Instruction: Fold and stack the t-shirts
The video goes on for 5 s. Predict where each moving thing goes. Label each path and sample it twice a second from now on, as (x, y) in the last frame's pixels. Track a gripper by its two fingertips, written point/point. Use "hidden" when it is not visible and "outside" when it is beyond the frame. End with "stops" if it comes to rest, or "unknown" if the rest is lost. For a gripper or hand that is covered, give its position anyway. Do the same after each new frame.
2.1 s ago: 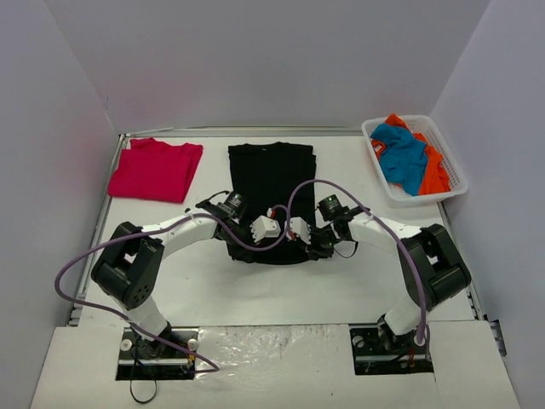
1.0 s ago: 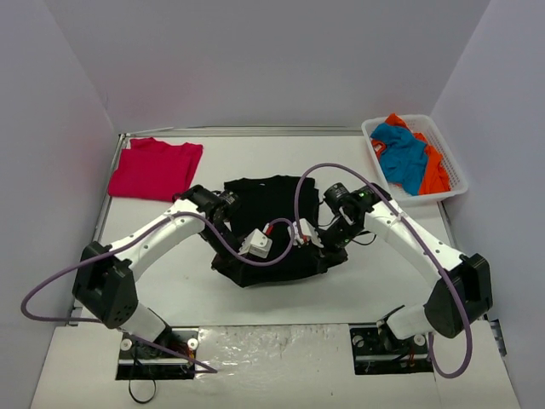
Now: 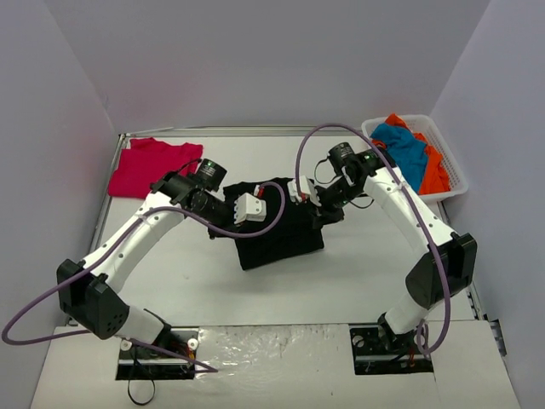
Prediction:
black t-shirt: (275, 221) (274, 218) (273, 216) (273, 215) (273, 215) (273, 215) (273, 215) (273, 214) (273, 211) (275, 208) (275, 205)
left gripper: (225, 231)/(229, 233) (224, 215)/(229, 217) (225, 202)/(231, 202) (225, 197)/(235, 191) (215, 197)/(234, 185) (211, 218)/(221, 189) (216, 217)/(205, 183) (211, 212)/(193, 182) (210, 210)/(191, 181) (214, 206)/(194, 179) (222, 206)/(206, 183)
right gripper: (313, 223)/(318, 226) (309, 205)/(313, 207) (304, 190)/(309, 192) (297, 179)/(305, 183) (295, 177)/(313, 187) (263, 227)/(293, 234) (245, 243)/(280, 245) (226, 259)/(261, 260) (233, 255)/(249, 256) (232, 240)/(239, 241) (227, 231)/(233, 233)

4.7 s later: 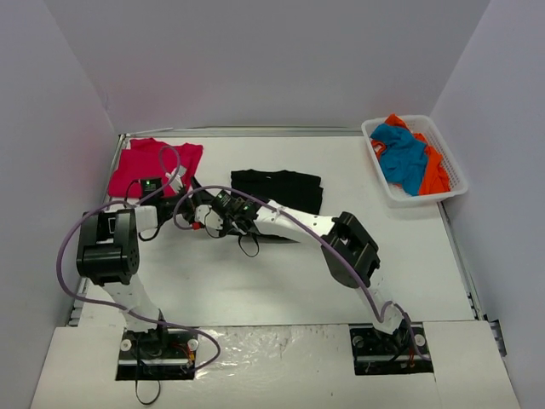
black t-shirt: (276, 206) (275, 205) (274, 205) (273, 206) (273, 206) (269, 205) (254, 198) (244, 191) (223, 182) (207, 173) (194, 166)
left gripper: (216, 204)/(195, 178) (225, 207)/(212, 186) (230, 208)/(220, 188) (232, 210)/(224, 192) (233, 210)/(228, 200) (239, 211)/(239, 207) (225, 202)/(227, 199) (212, 186)/(216, 185) (198, 167)/(203, 166) (191, 147)/(196, 146) (183, 130)/(188, 129)
right gripper: (230, 233)/(236, 235) (225, 230)/(231, 232) (222, 230)/(230, 231) (221, 239)/(237, 240) (221, 262)/(255, 262) (293, 214)/(325, 228) (310, 217)/(332, 239) (313, 220)/(331, 245) (312, 227)/(329, 255) stops

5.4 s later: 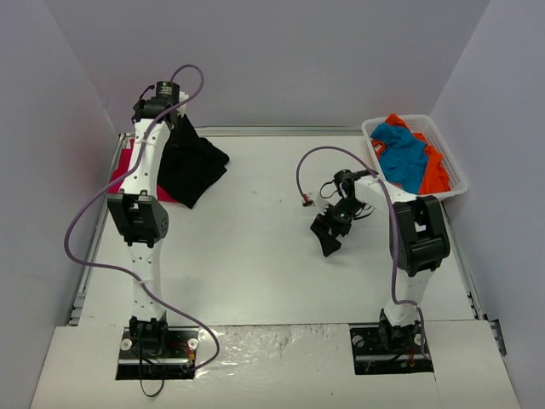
black t-shirt: (189, 165) (183, 164) (172, 165) (166, 167) (162, 170) (157, 173) (154, 173) (153, 173) (153, 173) (153, 172) (151, 166)
left gripper: (176, 128)/(181, 127) (165, 127)/(170, 126) (150, 128)/(155, 127) (141, 131)/(146, 130) (133, 135)/(138, 134) (134, 156)/(139, 156) (126, 168)/(136, 169) (127, 199)/(145, 207) (132, 207)/(153, 216) (143, 203)/(162, 210) (153, 192)/(171, 198)

